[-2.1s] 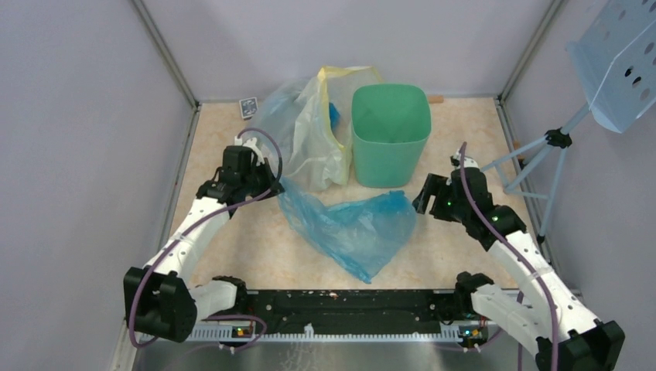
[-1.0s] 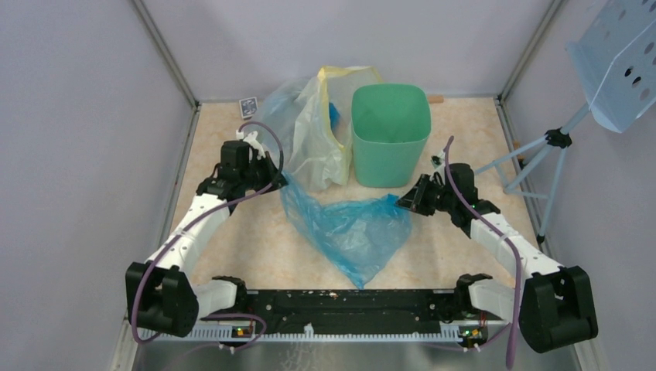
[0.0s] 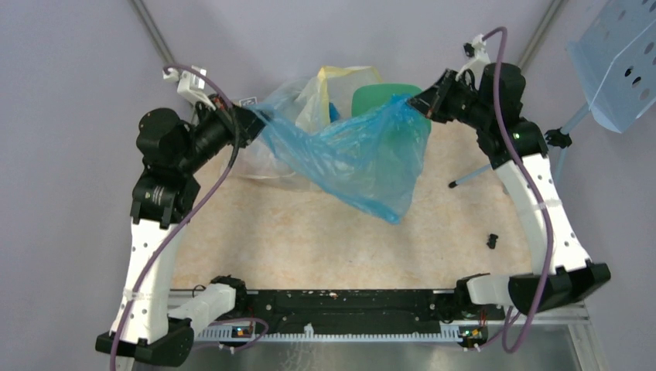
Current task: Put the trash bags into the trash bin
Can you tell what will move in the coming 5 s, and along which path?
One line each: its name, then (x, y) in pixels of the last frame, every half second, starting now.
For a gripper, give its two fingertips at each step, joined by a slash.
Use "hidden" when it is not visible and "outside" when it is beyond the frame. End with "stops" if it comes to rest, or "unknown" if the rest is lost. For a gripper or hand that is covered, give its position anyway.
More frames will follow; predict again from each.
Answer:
blue trash bag: (359, 156) (363, 119) (360, 118) (357, 117) (358, 116) (371, 113) (384, 110) (384, 105) stops
robot's left gripper: (272, 111)/(272, 111) (309, 68)/(309, 68) (322, 56)/(322, 56) (321, 60)/(321, 60) (324, 60)/(324, 60) (328, 61)/(328, 61) (352, 78)/(352, 78) (347, 72)/(347, 72) (345, 73)/(345, 73) (340, 80)/(340, 80) (322, 73)/(322, 73)
robot's right gripper: (409, 100)/(409, 100) (402, 81)/(403, 81) (403, 67)/(427, 68) (397, 109)/(426, 93) (364, 141)/(391, 122) (407, 104)/(409, 104) (424, 78)/(441, 78) (424, 99)/(454, 95) (424, 109)/(448, 107) (438, 99)/(438, 99) (439, 93)/(454, 93)

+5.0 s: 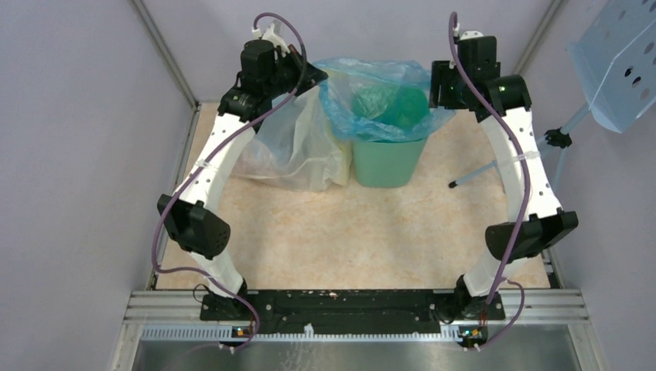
blue trash bag: (382, 100) (386, 108) (382, 108) (387, 112) stops
robot's left gripper: (326, 75)/(326, 75) (346, 81)/(346, 81) (346, 77)/(346, 77) (349, 85)/(349, 85) (350, 92)/(350, 92) (336, 99)/(347, 96) (342, 99)/(342, 99) (336, 99)/(336, 99) (327, 109)/(344, 106) (335, 110)/(340, 109) (336, 127)/(336, 127)
robot's right gripper: (431, 100)/(454, 99) (420, 103)/(452, 101) (390, 114)/(414, 114) (374, 111)/(382, 114) (391, 108)/(391, 108) (386, 112)/(386, 112) (377, 112)/(380, 112) (378, 105)/(400, 107) (403, 107)/(428, 107) (420, 132)/(437, 134) (438, 136)/(438, 136)

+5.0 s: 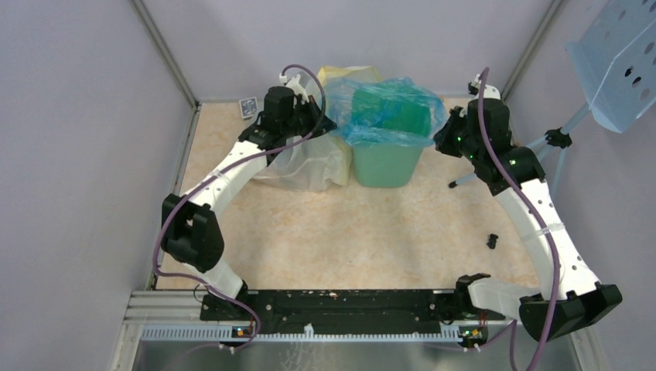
blue trash bag: (385, 113) (391, 106) (393, 107) (387, 109) (387, 112) (388, 116) (388, 118) (387, 120) (386, 123) stops
robot's left gripper: (336, 125)/(336, 125) (344, 98)/(344, 98) (358, 102)/(358, 102) (342, 119)/(342, 119) (341, 143)/(341, 143) (345, 140)/(345, 140) (344, 137)/(344, 137) (342, 146)/(342, 146) (341, 146)/(341, 146) (316, 135)/(337, 130) (304, 127)/(327, 122)
robot's right gripper: (436, 136)/(437, 136) (450, 124)/(451, 125) (453, 118)/(453, 118) (448, 137)/(448, 137) (445, 150)/(445, 150) (449, 139)/(453, 140) (440, 138)/(452, 144) (441, 144)/(441, 144) (443, 148)/(444, 148) (452, 126)/(465, 131) (435, 120)/(447, 123)

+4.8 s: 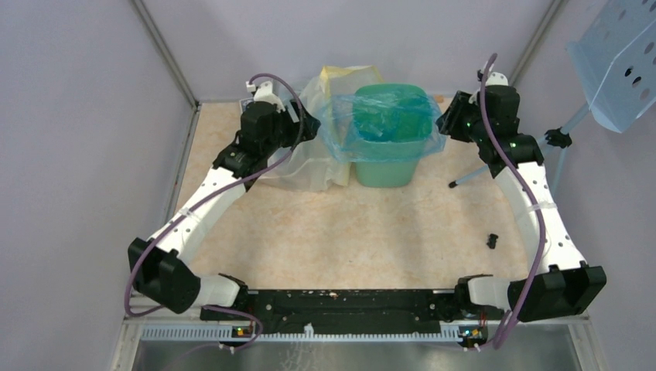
blue trash bag: (383, 126) (387, 127) (390, 126) (387, 145) (367, 184) (359, 210) (361, 211) (362, 207) (363, 203) (363, 203) (357, 201)
green trash bin: (390, 134) (390, 134) (392, 135) (389, 153) (370, 189) (361, 212) (361, 212) (361, 212) (361, 212) (361, 212) (354, 209)
robot's left gripper: (296, 129)/(319, 122) (332, 122)/(357, 121) (350, 117)/(361, 117) (357, 122)/(357, 122) (342, 152)/(342, 152) (334, 173)/(334, 173) (334, 168)/(338, 172) (335, 173)/(339, 177) (336, 173)/(340, 177) (336, 176)/(339, 178) (324, 173)/(324, 173)
robot's right gripper: (439, 121)/(451, 124) (426, 126)/(437, 128) (426, 125)/(438, 127) (443, 111)/(459, 112) (402, 147)/(416, 141) (357, 180)/(369, 170) (360, 182)/(369, 175) (386, 165)/(386, 165) (412, 164)/(412, 164) (402, 172)/(403, 172) (417, 171)/(417, 171)

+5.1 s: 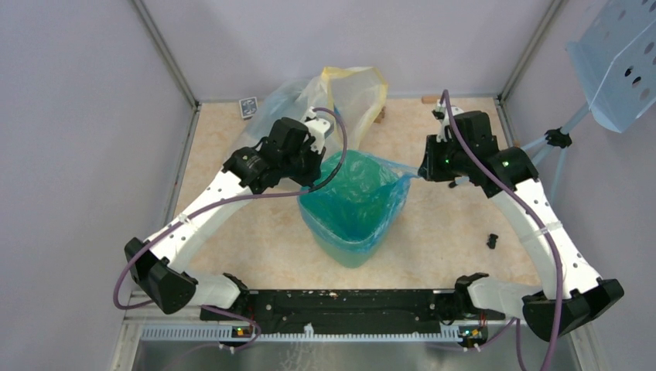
blue trash bag: (355, 201) (350, 195) (345, 189) (345, 186) (347, 191) (348, 193) (348, 194) (348, 194) (348, 194) (352, 192) (354, 191)
green trash bin: (352, 207) (348, 202) (344, 196) (343, 195) (345, 197) (347, 198) (347, 198) (347, 198) (347, 198) (351, 196) (353, 195)
robot's left gripper: (319, 175)/(319, 175) (313, 174)/(313, 174) (307, 172)/(307, 172) (304, 175)/(304, 175) (308, 176)/(308, 176) (309, 175)/(314, 175) (285, 170)/(309, 172) (274, 191)/(281, 191) (296, 216)/(299, 216) (306, 214)/(309, 213) (307, 212)/(310, 212)
robot's right gripper: (420, 171)/(424, 171) (408, 174)/(433, 169) (380, 177)/(402, 171) (424, 177)/(424, 177) (406, 204)/(406, 204) (398, 209)/(401, 209) (399, 194)/(414, 193) (395, 167)/(395, 167) (352, 195)/(352, 195) (355, 214)/(355, 214) (358, 220)/(358, 220)

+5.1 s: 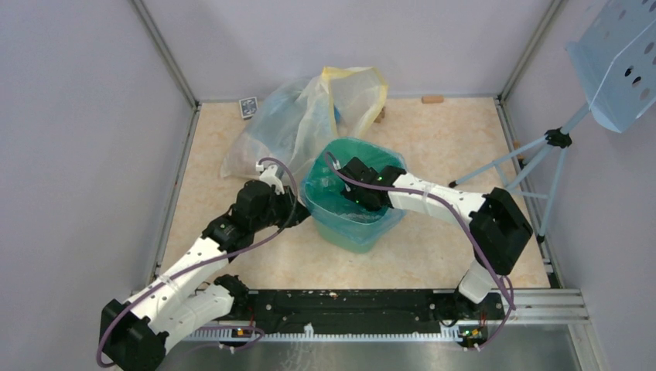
blue trash bag: (354, 191) (356, 189) (358, 184) (359, 182) (359, 182) (360, 182) (364, 178) (376, 169) (383, 163) stops
green trash bin: (354, 195) (355, 193) (357, 189) (359, 188) (359, 188) (359, 188) (363, 184) (373, 174) (380, 168) stops
robot's left gripper: (308, 212)/(310, 212) (310, 212)/(312, 212) (310, 211)/(312, 211) (305, 209)/(308, 209) (305, 209)/(308, 209) (310, 215)/(313, 215) (318, 222)/(322, 222) (331, 190)/(336, 189) (302, 178)/(311, 176) (255, 201)/(264, 190) (252, 188)/(257, 171)
robot's right gripper: (357, 221)/(358, 221) (356, 225)/(356, 225) (354, 224)/(354, 224) (358, 214)/(360, 214) (353, 194)/(358, 193) (366, 163)/(380, 159) (399, 163)/(416, 160) (405, 152)/(436, 151) (471, 148)/(499, 161) (441, 163)/(463, 175) (416, 173)/(434, 183)

